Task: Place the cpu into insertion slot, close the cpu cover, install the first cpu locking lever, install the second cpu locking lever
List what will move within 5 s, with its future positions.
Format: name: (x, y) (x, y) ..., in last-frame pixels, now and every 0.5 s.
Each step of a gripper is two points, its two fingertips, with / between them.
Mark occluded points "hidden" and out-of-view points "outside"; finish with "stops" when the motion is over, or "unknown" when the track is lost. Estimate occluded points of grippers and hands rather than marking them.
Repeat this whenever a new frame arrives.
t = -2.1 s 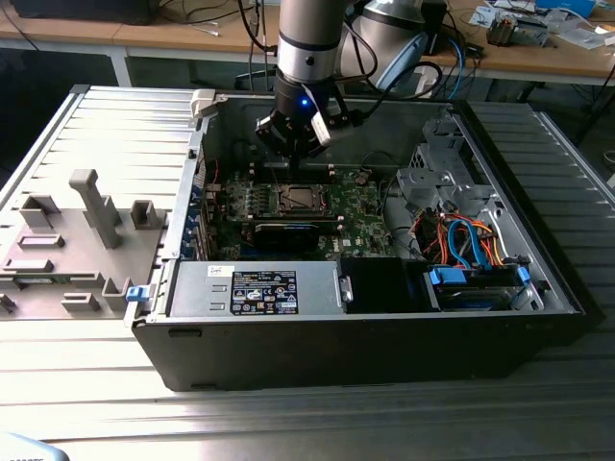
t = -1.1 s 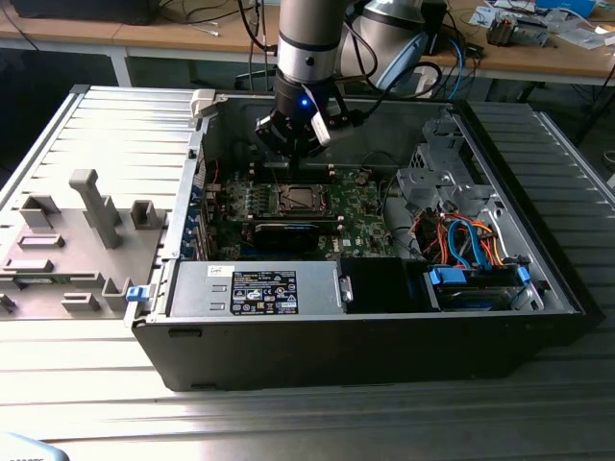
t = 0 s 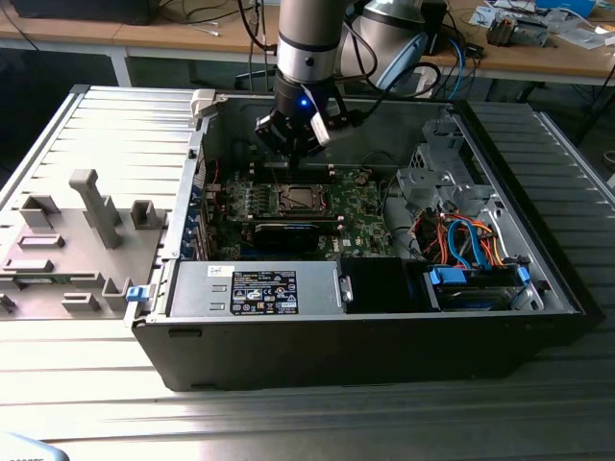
gripper: (293, 172)/(293, 172) (292, 172)/(292, 172) (291, 171)/(290, 171) (287, 171)/(287, 171) (284, 170)/(284, 170) (283, 170)/(283, 170) (281, 170)/(281, 170) stops

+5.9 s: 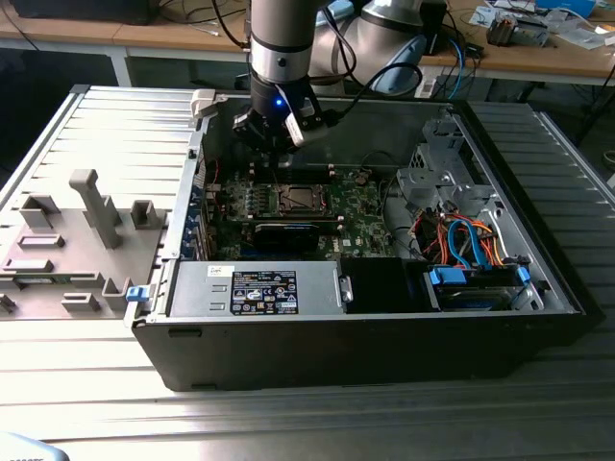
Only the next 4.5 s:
gripper: (274, 169)/(273, 169) (272, 169)/(272, 169) (271, 169)/(270, 169) (267, 168)/(267, 168) (263, 168)/(263, 168) (262, 168)/(262, 168) (262, 167)/(261, 167) (261, 165)/(261, 165) (261, 159)/(261, 159) (261, 158)/(261, 158)

